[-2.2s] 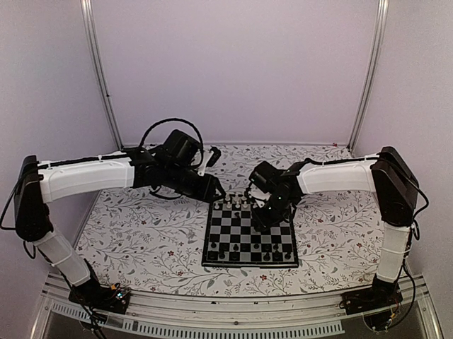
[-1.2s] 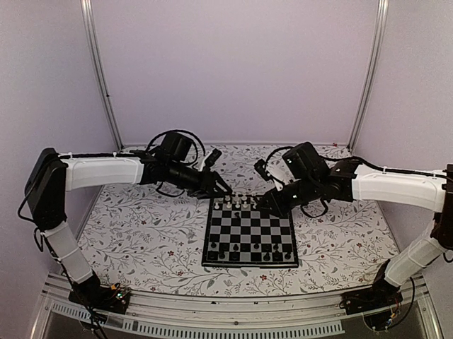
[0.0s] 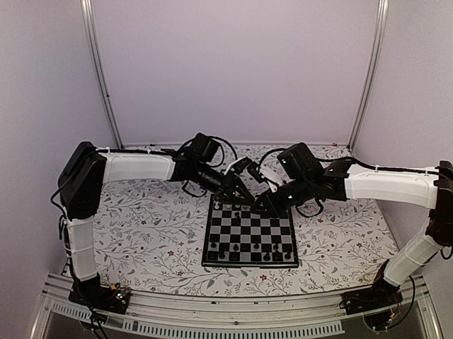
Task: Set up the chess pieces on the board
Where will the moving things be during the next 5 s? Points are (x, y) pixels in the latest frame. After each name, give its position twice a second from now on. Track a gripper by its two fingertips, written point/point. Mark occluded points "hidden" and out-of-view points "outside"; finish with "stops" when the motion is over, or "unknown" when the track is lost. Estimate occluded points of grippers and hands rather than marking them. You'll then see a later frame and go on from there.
tall black chess piece: (253, 207) (245, 207) (244, 232) (243, 250) (244, 251) (246, 254) stops
robot's left gripper: (252, 204)/(254, 202) (243, 203)/(245, 203) (243, 226)/(245, 229) (246, 249)/(247, 252) (245, 247)/(247, 251) (247, 250)/(248, 254) (247, 250)/(249, 256) (247, 234)/(251, 243) (225, 195)/(233, 200) (232, 207)/(238, 210) (237, 204)/(243, 207)
robot's right gripper: (251, 211)/(254, 208) (265, 224)/(275, 216) (284, 227)/(296, 223) (283, 229)/(295, 224) (284, 230)/(296, 225) (285, 231)/(297, 227) (285, 232)/(297, 227) (283, 230)/(295, 225) (270, 215)/(281, 211) (269, 217)/(280, 213) (284, 204)/(293, 202)

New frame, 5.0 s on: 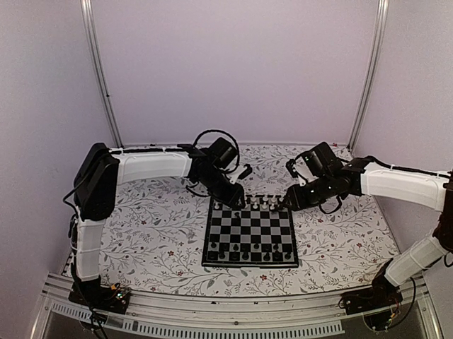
black pawn: (237, 214) (237, 214) (237, 214) (237, 214) (237, 214) (238, 214) (242, 219) (245, 220) (248, 214) stops
robot's left gripper: (237, 204)/(243, 207) (236, 205)/(242, 208) (233, 211)/(239, 213) (233, 213)/(238, 215) (236, 215)/(239, 216) (238, 215)/(239, 215) (240, 219)/(241, 219) (241, 219)/(242, 219) (244, 213)/(245, 213) stops
robot's right gripper: (283, 204)/(292, 203) (285, 208)/(292, 207) (284, 210)/(291, 209) (286, 214)/(293, 214) (284, 215)/(292, 214) (283, 217)/(290, 216) (271, 212)/(278, 212) (260, 212)/(267, 214) (253, 209)/(260, 211) (251, 209)/(256, 212) (249, 209)/(253, 211)

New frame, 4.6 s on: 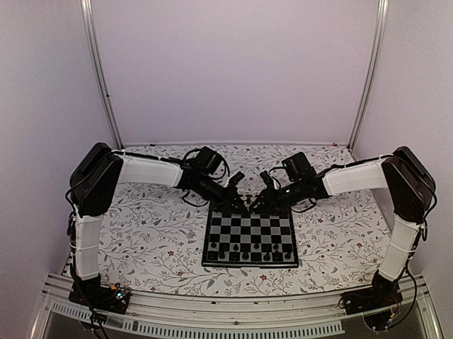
black pawn: (248, 213) (248, 211) (249, 210) (259, 213) (284, 225) (289, 238) (287, 246) stops
robot's left gripper: (244, 212)/(246, 212) (245, 211)/(246, 210) (244, 210)/(246, 209) (240, 206)/(244, 204) (234, 204)/(239, 202) (230, 202)/(235, 201) (229, 200)/(234, 198) (228, 202)/(233, 200) (229, 201)/(234, 200) (248, 191)/(253, 191) (248, 195)/(253, 195)
robot's right gripper: (250, 209)/(255, 211) (249, 208)/(252, 210) (249, 209)/(250, 209) (259, 206)/(261, 206) (287, 220)/(288, 220) (289, 238)/(291, 237) (288, 246)/(289, 245) (287, 246)/(289, 245) (280, 241)/(288, 236) (286, 208)/(294, 207) (279, 206)/(284, 205)

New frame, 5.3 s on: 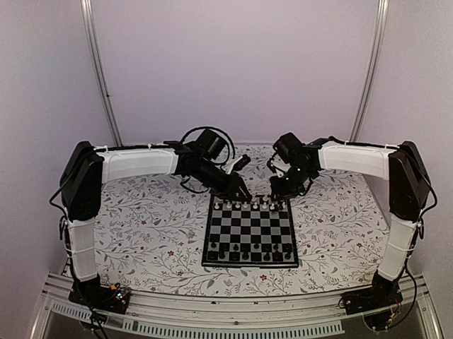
tall black chess piece: (278, 207) (278, 207) (278, 207) (277, 217) (275, 227) (275, 231) (275, 233) (274, 232) (264, 217) (258, 209) (256, 208)
robot's left gripper: (245, 200)/(251, 200) (245, 200)/(250, 200) (245, 200)/(250, 200) (246, 200)/(251, 200) (247, 202)/(252, 202) (243, 210)/(248, 210) (243, 210)/(248, 210) (242, 210)/(247, 210) (247, 208)/(252, 207) (250, 206)/(255, 204) (250, 205)/(254, 203)
robot's right gripper: (272, 200)/(277, 199) (270, 203)/(276, 202) (269, 205)/(277, 204) (273, 214)/(280, 212) (272, 214)/(281, 212) (266, 235)/(274, 230) (269, 236)/(276, 232) (274, 236)/(278, 234) (265, 220)/(269, 218) (258, 215)/(261, 213) (257, 212)/(260, 210)

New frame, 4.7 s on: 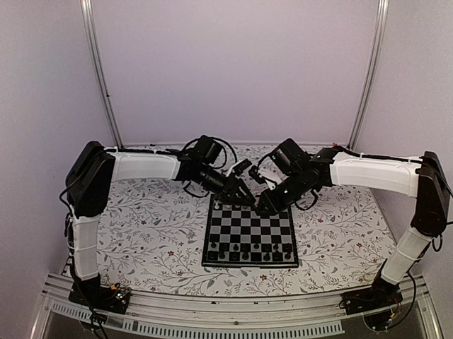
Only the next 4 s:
tall black chess piece: (257, 208) (256, 208) (255, 223) (255, 238) (255, 251) (256, 254) stops
robot's left gripper: (249, 204)/(254, 201) (252, 203)/(254, 202) (246, 203)/(248, 203) (257, 230)/(259, 233) (258, 250)/(260, 253) (257, 248)/(259, 251) (256, 248)/(258, 252) (257, 248)/(260, 255) (245, 196)/(256, 207)
robot's right gripper: (257, 213)/(261, 211) (257, 212)/(260, 210) (273, 213)/(283, 208) (293, 212)/(305, 210) (297, 214)/(310, 212) (299, 216)/(311, 214) (298, 217)/(311, 216) (298, 218)/(311, 217) (293, 166)/(318, 164)

